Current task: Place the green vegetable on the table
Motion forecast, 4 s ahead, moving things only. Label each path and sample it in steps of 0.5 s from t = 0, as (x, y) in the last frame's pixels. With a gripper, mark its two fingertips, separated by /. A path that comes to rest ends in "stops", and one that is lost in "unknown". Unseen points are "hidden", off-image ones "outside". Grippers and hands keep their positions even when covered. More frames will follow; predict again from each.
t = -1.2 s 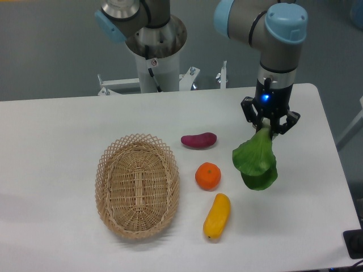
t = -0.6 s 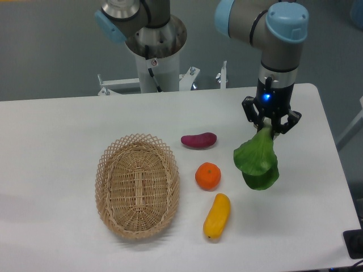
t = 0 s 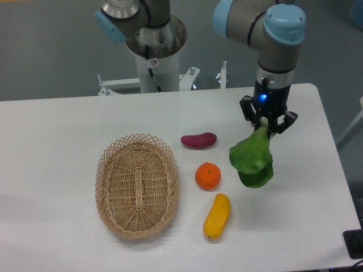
green bok choy: (253, 155) (257, 152) (259, 151) (255, 152) (251, 152) stops
gripper: (269, 140)/(256, 134) (278, 132)/(267, 125) (281, 139)/(271, 132) (273, 140)/(264, 133) (268, 139)/(258, 131) (278, 142)/(256, 125) (301, 135)/(274, 121) (334, 124)/(301, 113) (347, 98)/(315, 86)

